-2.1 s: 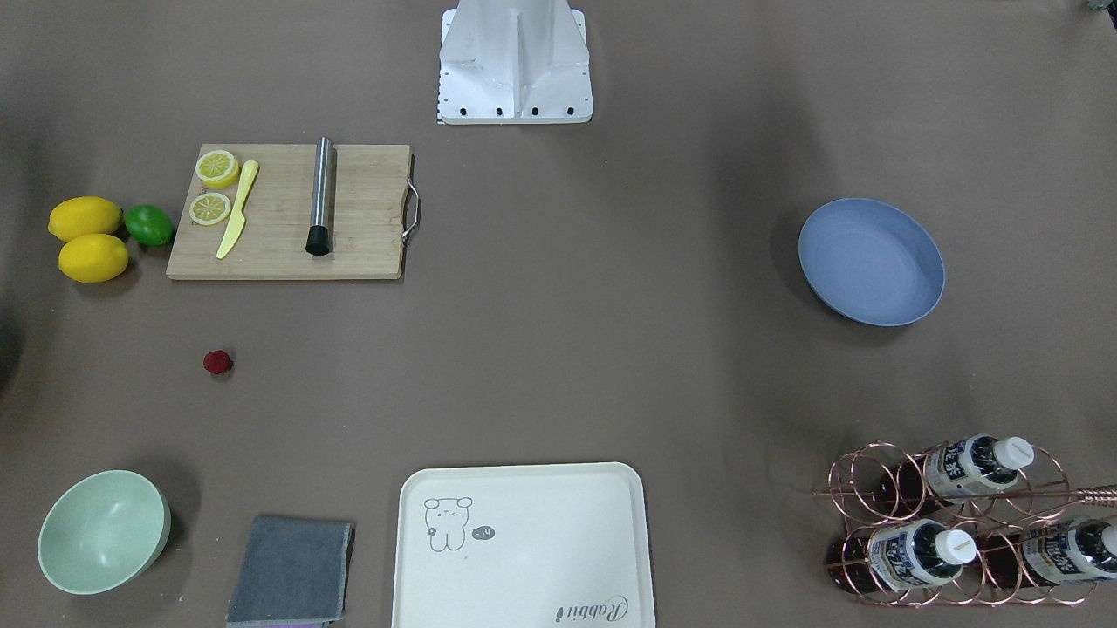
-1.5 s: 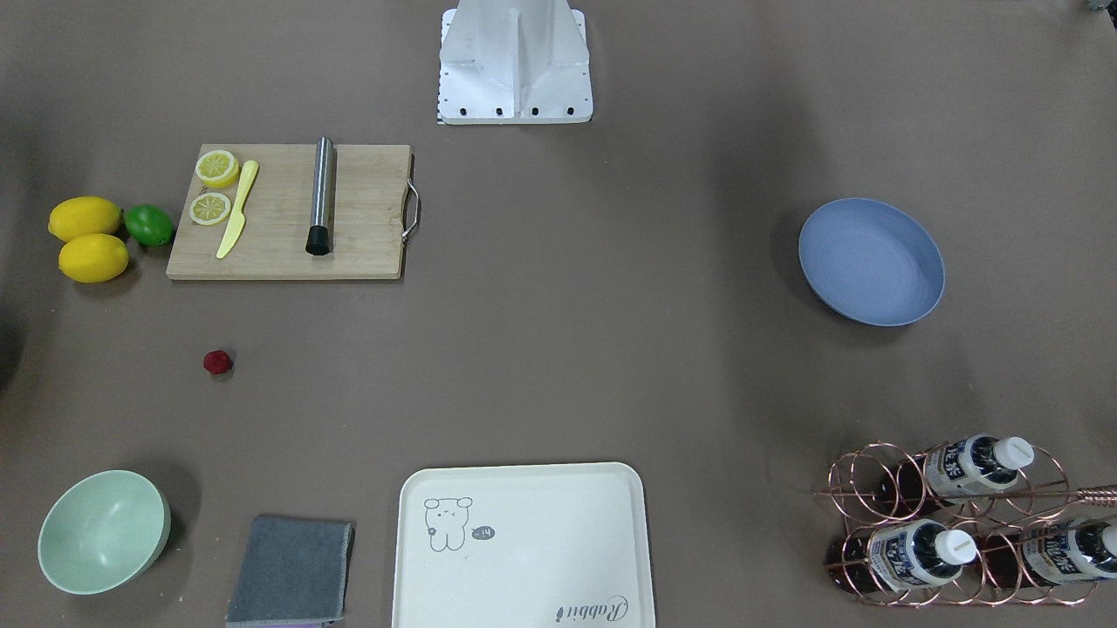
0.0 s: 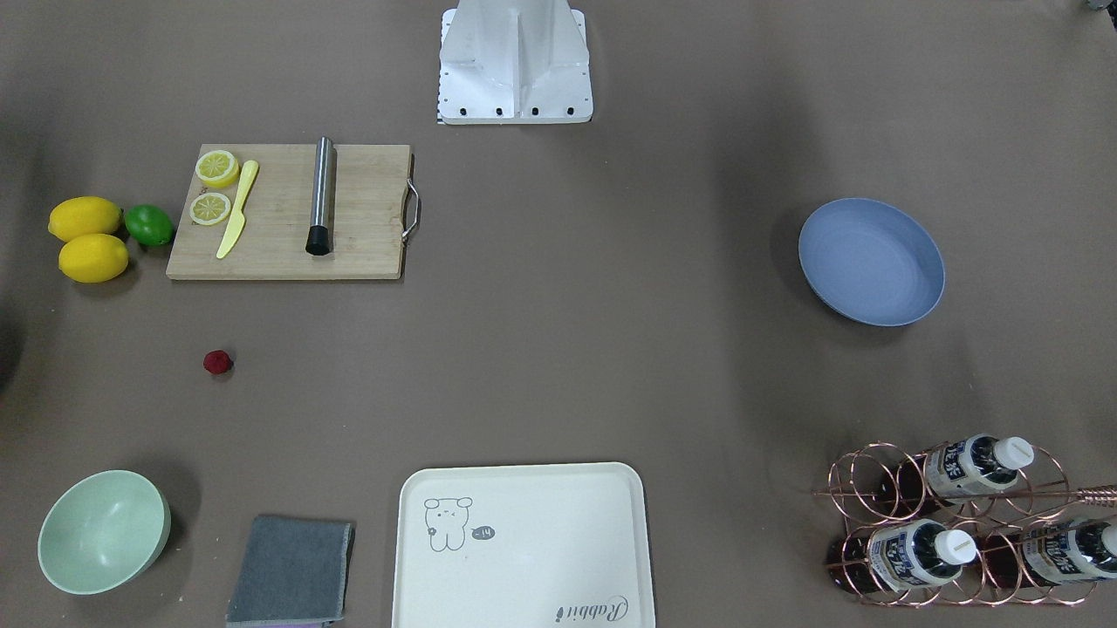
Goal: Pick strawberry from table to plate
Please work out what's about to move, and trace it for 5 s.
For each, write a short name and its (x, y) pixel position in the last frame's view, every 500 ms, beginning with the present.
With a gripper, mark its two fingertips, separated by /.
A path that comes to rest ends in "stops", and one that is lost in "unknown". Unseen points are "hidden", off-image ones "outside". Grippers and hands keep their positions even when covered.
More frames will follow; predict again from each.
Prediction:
blue plate: (871, 262) (871, 262) (871, 262) (871, 262) (871, 262) (871, 262) (871, 262) (871, 262) (871, 262) (831, 262) (733, 263)
robot's left gripper: outside outside outside outside outside/(1095, 181) (1054, 250)/(1000, 238) (991, 276)/(945, 265) (963, 280)/(922, 270) (945, 279)/(927, 275) (908, 261)/(907, 261) (804, 259)/(802, 259)
robot's right gripper: outside outside outside outside outside outside outside outside outside outside (69, 292)/outside

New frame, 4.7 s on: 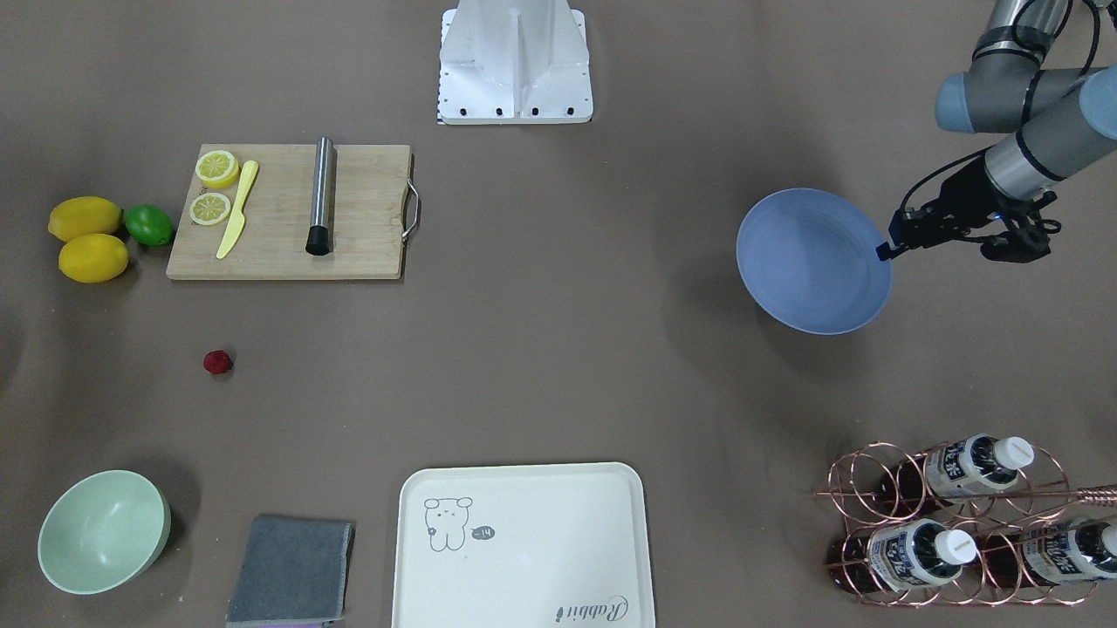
blue plate: (813, 262) (673, 264) (571, 263) (544, 256) (517, 249) stops
red strawberry: (218, 363) (218, 363) (218, 363) (218, 363) (218, 363) (231, 362) (268, 349) (413, 283) (490, 247) (502, 239) (515, 230)
robot's left gripper: (880, 256)/(878, 256) (734, 263)/(733, 264) (621, 237)/(619, 237) (583, 222)/(582, 222) (582, 220)/(580, 220) (599, 213)/(561, 217) (648, 223)/(606, 225) (788, 251)/(742, 250) (856, 259)/(808, 255) (863, 256)/(813, 251) (867, 250)/(816, 245)
robot's right gripper: outside (136, 313)/(67, 335) (218, 333)/(153, 354) (247, 345)/(186, 364) (252, 348)/(195, 365) (241, 355)/(219, 363) (302, 345)/(280, 351) (448, 281)/(427, 286) (512, 233)/(493, 236) (519, 230)/(498, 233) (517, 230)/(460, 237)

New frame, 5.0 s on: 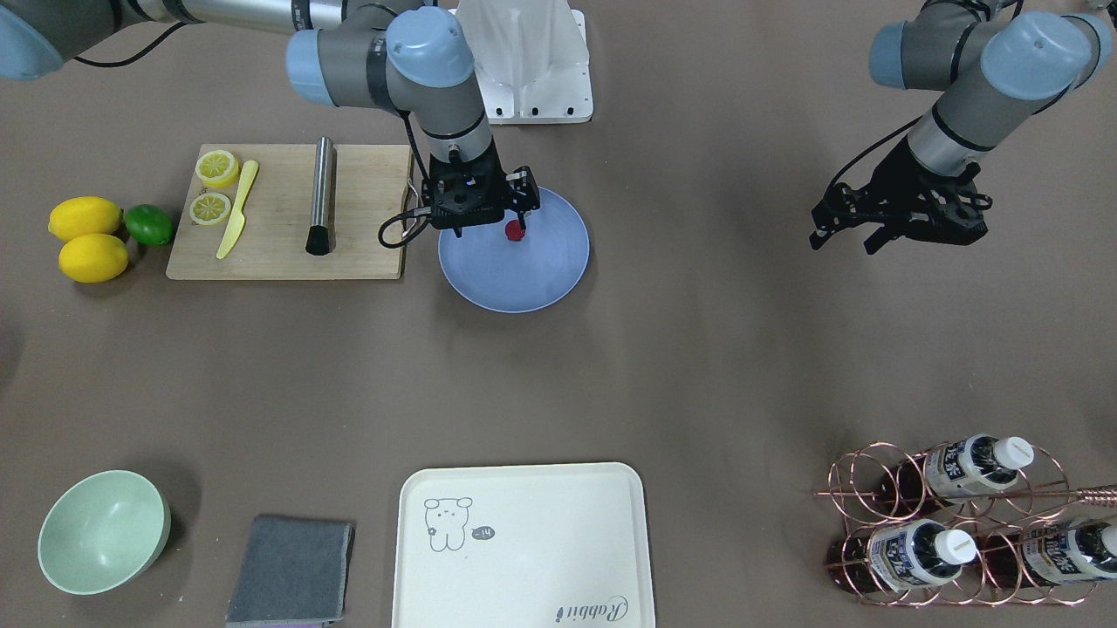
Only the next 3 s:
robot's left gripper: (866, 250)/(815, 245) (951, 225)/(899, 216) (1095, 207)/(1037, 194) outside/(1094, 174) stops
robot's right gripper: (519, 230)/(462, 237) (307, 240)/(232, 254) outside outside outside stops

